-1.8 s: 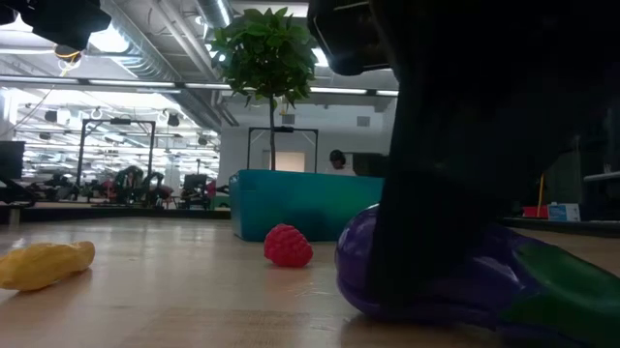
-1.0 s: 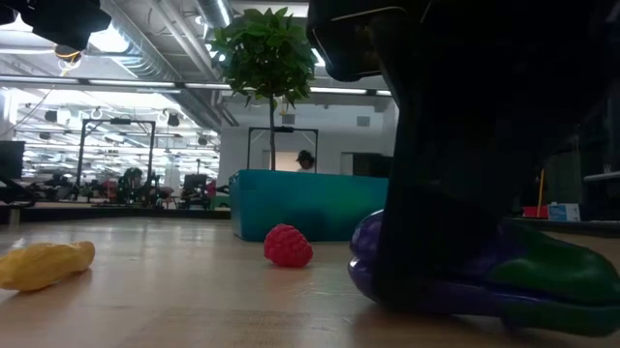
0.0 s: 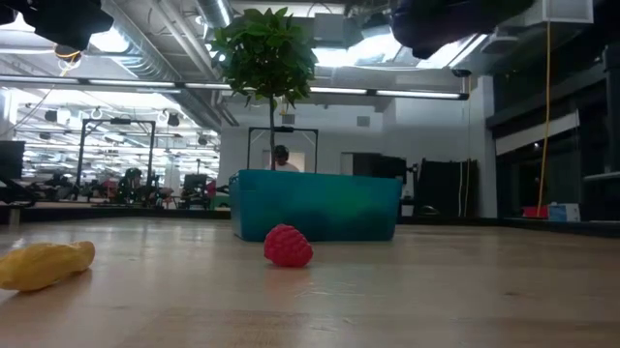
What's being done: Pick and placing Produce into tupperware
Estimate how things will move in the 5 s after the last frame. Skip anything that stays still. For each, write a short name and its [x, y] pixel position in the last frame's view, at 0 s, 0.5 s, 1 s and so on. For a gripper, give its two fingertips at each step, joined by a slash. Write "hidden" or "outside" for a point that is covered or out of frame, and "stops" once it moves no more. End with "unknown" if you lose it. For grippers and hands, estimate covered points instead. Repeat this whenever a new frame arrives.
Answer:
purple toy eggplant: [462, 16] [453, 18] [444, 19] [428, 24] [412, 41] [387, 74] [363, 108] [357, 122] [336, 148] [334, 178] [333, 203]
robot's left gripper: [108, 21]/outside [117, 28]/outside [114, 27]/outside [108, 25]/outside [104, 25]/outside [111, 26]/outside [125, 36]/[67, 7] [131, 42]/[77, 17] [130, 43]/[77, 18] [129, 49]/[77, 26] [128, 54]/[75, 33]
robot's right gripper: [421, 29]/[423, 62] [418, 23]/[418, 41] outside/[420, 17] [364, 19]/[370, 48] [395, 18]/[395, 44] [362, 69]/[371, 82] [332, 117]/[339, 128] [336, 125]/[340, 135] [319, 155]/[322, 163] [311, 180]/[317, 188] [301, 148]/[308, 160]

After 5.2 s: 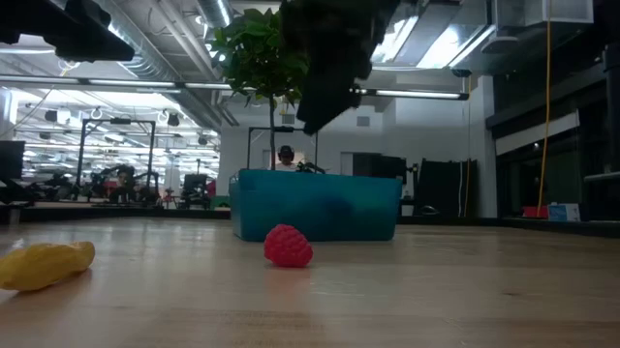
red toy raspberry: [288, 246] [288, 246] [288, 246] [288, 246] [288, 246] [283, 249] [279, 249] [276, 248] [281, 179] [301, 108] [345, 97]
robot's left gripper: [131, 54]/[83, 35] [125, 51]/[74, 31] [112, 46]/[51, 19] [112, 46]/[51, 20] [112, 48]/[51, 23] [112, 49]/[51, 24] stops
robot's right gripper: [303, 122]/[308, 136] [288, 67]/[297, 97] [288, 38]/[300, 80] [288, 60]/[301, 98] [279, 159]/[294, 177] [261, 254]/[282, 257] [264, 279]/[283, 275] [270, 280]/[282, 278] [278, 193]/[287, 202] [275, 113]/[282, 129] [339, 72]/[340, 82]

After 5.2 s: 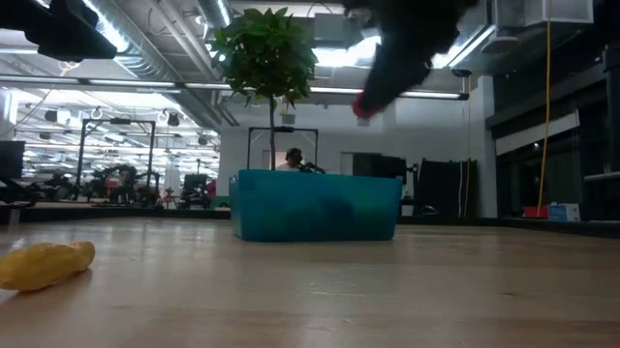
red toy raspberry: [366, 105] [383, 85] [390, 72] [381, 86] [374, 109] [372, 134] [368, 170] [364, 193] [359, 198] stops
robot's left gripper: [113, 51]/[53, 27] [127, 57]/[79, 37] [139, 63]/[99, 46] [139, 64]/[100, 47] [139, 65]/[99, 50] [138, 69]/[98, 55] [137, 71]/[97, 59] [137, 72]/[97, 61] [138, 66]/[99, 48] [139, 74]/[75, 47] [159, 74]/[74, 64]
robot's right gripper: [362, 112]/[363, 118] [375, 82]/[373, 96] [386, 56]/[380, 71] [369, 89]/[371, 99] [363, 113]/[366, 119] [365, 133]/[367, 139] [365, 174]/[367, 178] [364, 174]/[367, 181] [376, 115]/[384, 122] [398, 35]/[397, 65] outside/[455, 13]

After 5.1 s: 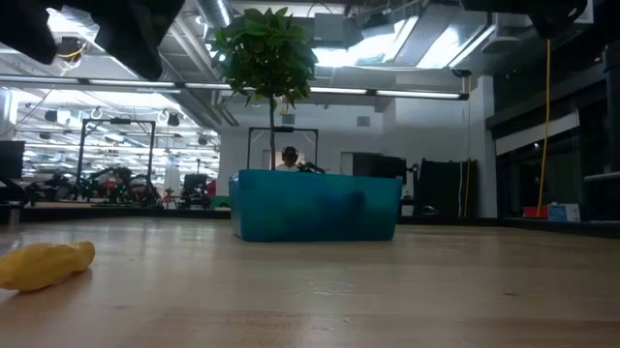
yellow toy squash: [44, 265] [44, 265] [37, 266] [22, 270] [6, 273] [69, 187] [125, 76] [124, 10] [131, 24] [179, 47] [201, 71]
robot's left gripper: [157, 76]/[63, 63] [136, 162]/[12, 179] [116, 230]/outside [93, 288]/outside [2, 312]/outside [13, 278]/[7, 279] [149, 90]/[147, 90] outside [147, 31]/[146, 30] [180, 58]/[180, 57] [201, 82]/[201, 81]
robot's right gripper: outside/[463, 6] outside/[467, 3] outside/[468, 3] outside/[468, 3] outside/[468, 3] outside/[468, 3] outside/[471, 2] outside/[472, 2] outside/[462, 9] outside/[433, 33] [438, 3]/[434, 37]

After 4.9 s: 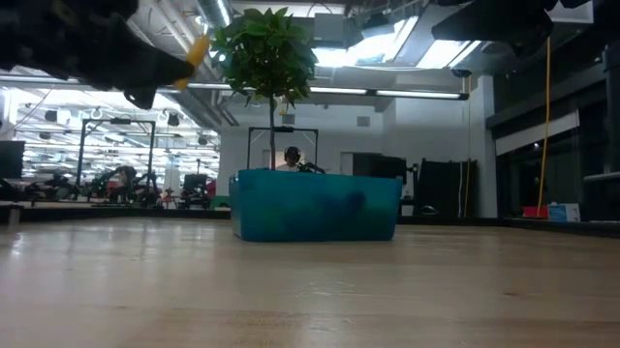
yellow toy squash: [193, 63] [233, 103] [266, 130] [279, 176] [285, 213] stops
robot's left gripper: [194, 72]/[194, 72] [228, 115]/[228, 115] [258, 141]/[258, 141] [271, 180]/[269, 180] [274, 159]/[266, 159] [219, 8]/outside outside outside [102, 1]/outside [118, 47]/[117, 46] [109, 57]/[99, 53]
robot's right gripper: [438, 3]/[434, 37] [445, 7]/[438, 41] [452, 4]/[441, 42] [454, 10]/[443, 46] [455, 12]/[443, 47] outside/[436, 3] outside outside outside/[479, 14] [495, 12]/[479, 29] [509, 57]/[492, 70]

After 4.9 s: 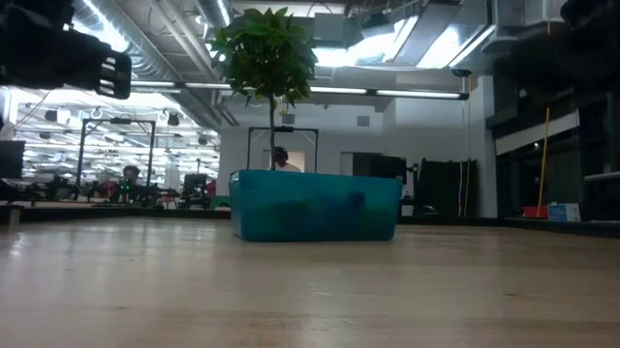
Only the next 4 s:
robot's left gripper: [106, 51]/[98, 48] [115, 64]/[101, 59] [118, 65]/[98, 58] [120, 66]/[96, 58] [118, 65]/[98, 58] [116, 62]/[101, 57] [113, 61]/[104, 58] stops
robot's right gripper: [511, 47]/[493, 61] [507, 64]/[490, 74] [507, 64]/[490, 74] [494, 47]/[484, 59] [524, 31]/[507, 44] [520, 71]/[502, 79] stops

